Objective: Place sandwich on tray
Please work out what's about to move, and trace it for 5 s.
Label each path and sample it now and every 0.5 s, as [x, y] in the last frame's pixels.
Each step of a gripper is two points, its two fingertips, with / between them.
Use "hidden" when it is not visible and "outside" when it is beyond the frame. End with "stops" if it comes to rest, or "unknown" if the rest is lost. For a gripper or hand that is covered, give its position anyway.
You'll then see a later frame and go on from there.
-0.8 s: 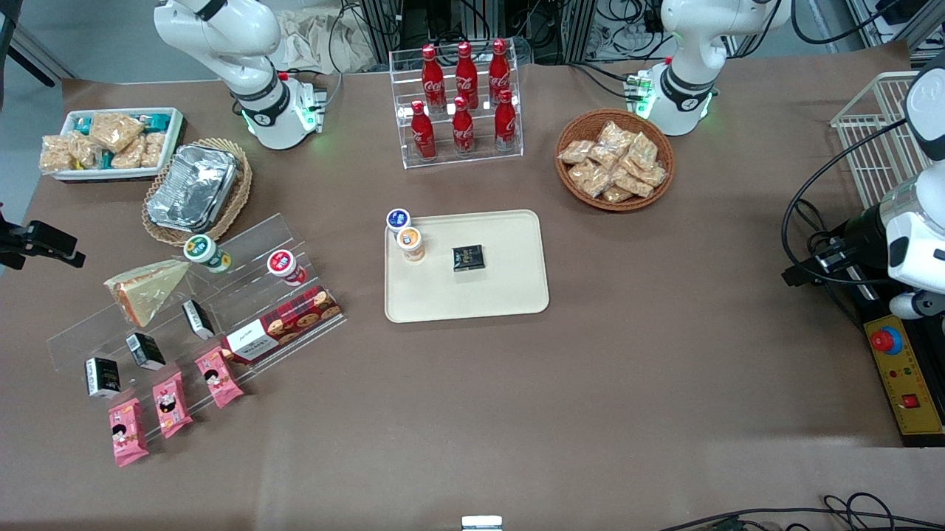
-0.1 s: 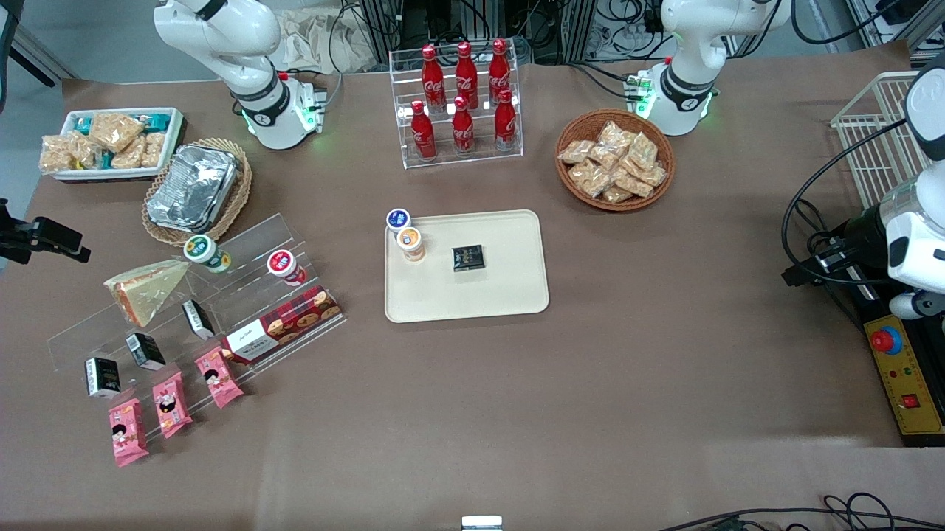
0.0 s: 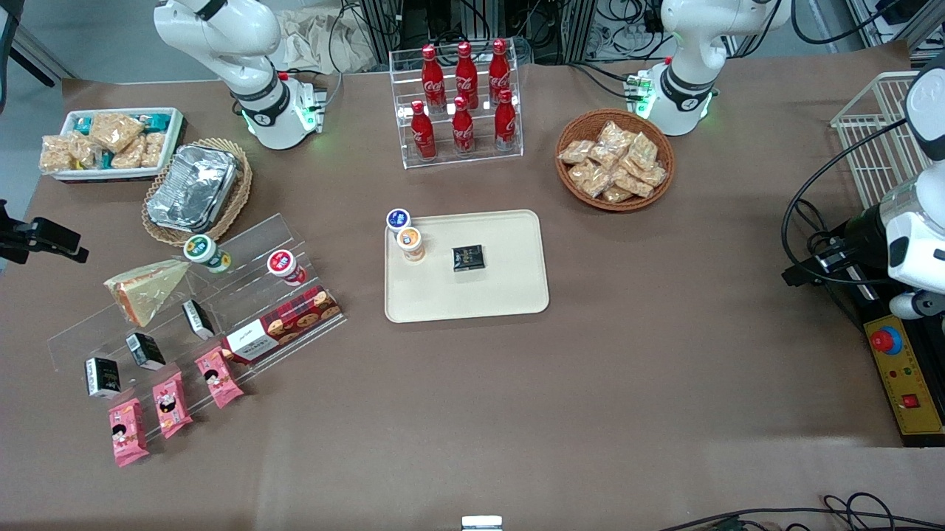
wrapped triangular sandwich: [146, 289] [146, 289] [146, 289] [146, 289] [146, 289] [146, 289] [147, 290] [149, 288] [147, 281] [146, 274] [287, 251]
left gripper: [84, 260]/[87, 251] [68, 263]/[71, 254] [90, 275]/[93, 266] [113, 287]/[116, 279] [134, 295]/[138, 287] [150, 296]/[154, 288] [153, 293]/[158, 285] [149, 287]/[154, 278] [144, 278]/[152, 267] [139, 270]/[151, 255] [278, 252]/[287, 239]

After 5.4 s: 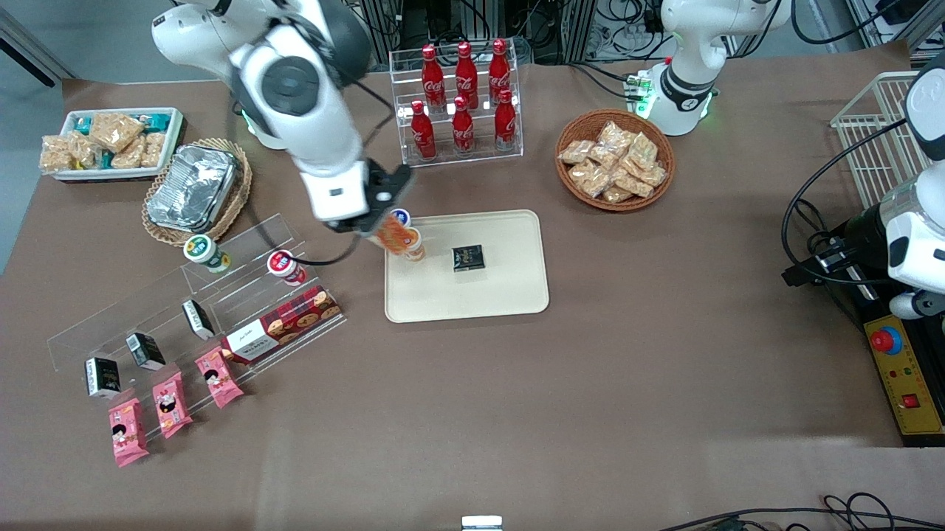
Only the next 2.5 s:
wrapped triangular sandwich: [388, 235] [453, 261] [455, 282] [457, 292] stops
left gripper: [378, 239]/[384, 227] [447, 265]/[453, 254] [450, 286]/[455, 274] [451, 296]/[457, 283] [429, 302]/[435, 287] [375, 303]/[382, 288]

